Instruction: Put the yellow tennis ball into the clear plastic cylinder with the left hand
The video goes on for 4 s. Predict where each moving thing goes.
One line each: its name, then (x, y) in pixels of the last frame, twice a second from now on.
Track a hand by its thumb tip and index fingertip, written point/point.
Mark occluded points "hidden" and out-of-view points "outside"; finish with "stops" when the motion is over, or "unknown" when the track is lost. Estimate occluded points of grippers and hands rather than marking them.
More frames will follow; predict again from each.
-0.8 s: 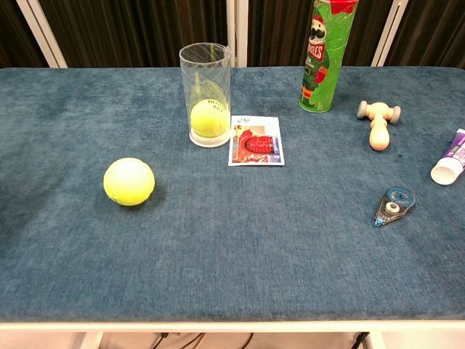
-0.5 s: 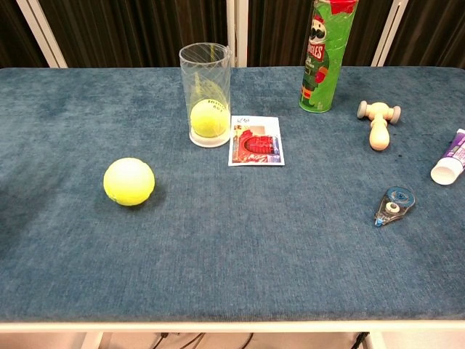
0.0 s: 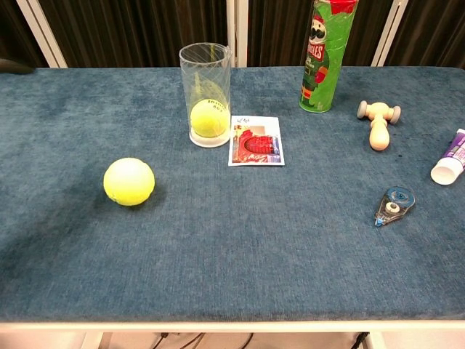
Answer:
yellow tennis ball: (129, 182) (129, 182) (127, 183) (119, 162) (134, 85) (175, 23) (196, 24) (206, 72) (208, 85)
white and black robot hand: (0, 153)/(35, 71) (74, 193)/(118, 110) (124, 215)/(162, 150) (129, 190)/(149, 152) (147, 114)/(161, 77) (188, 53)/(198, 16) (209, 50)/(223, 14) (198, 31)/(232, 1) outside

